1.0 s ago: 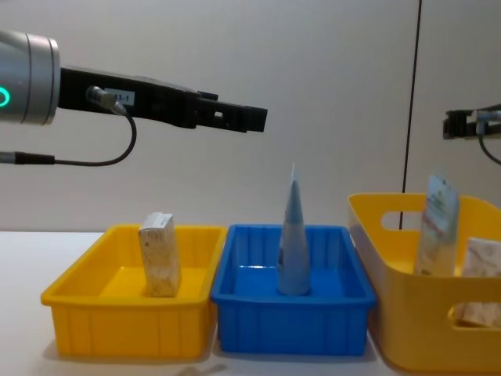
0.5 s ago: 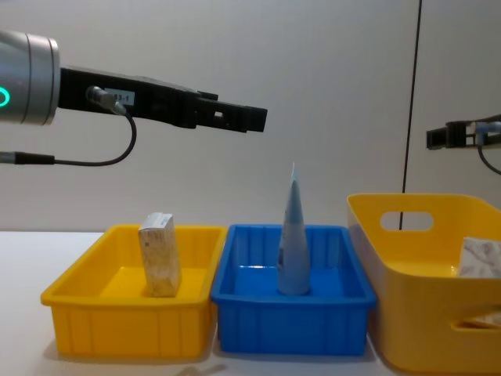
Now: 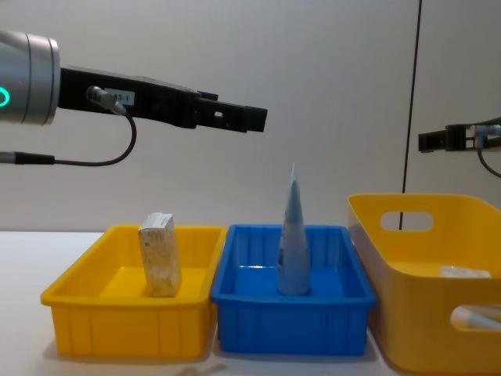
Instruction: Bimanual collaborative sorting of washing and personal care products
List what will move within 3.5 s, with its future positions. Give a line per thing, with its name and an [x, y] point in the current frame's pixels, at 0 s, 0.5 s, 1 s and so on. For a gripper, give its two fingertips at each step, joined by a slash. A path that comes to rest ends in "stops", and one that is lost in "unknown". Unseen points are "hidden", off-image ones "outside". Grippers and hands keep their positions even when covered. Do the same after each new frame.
right gripper: [420, 143]/[424, 143] [420, 145]/[425, 145] [421, 147]/[426, 146] [417, 148]/[422, 147] [410, 148]/[415, 147] [402, 148]/[408, 146] [399, 148]/[404, 146] [395, 147]/[401, 146]

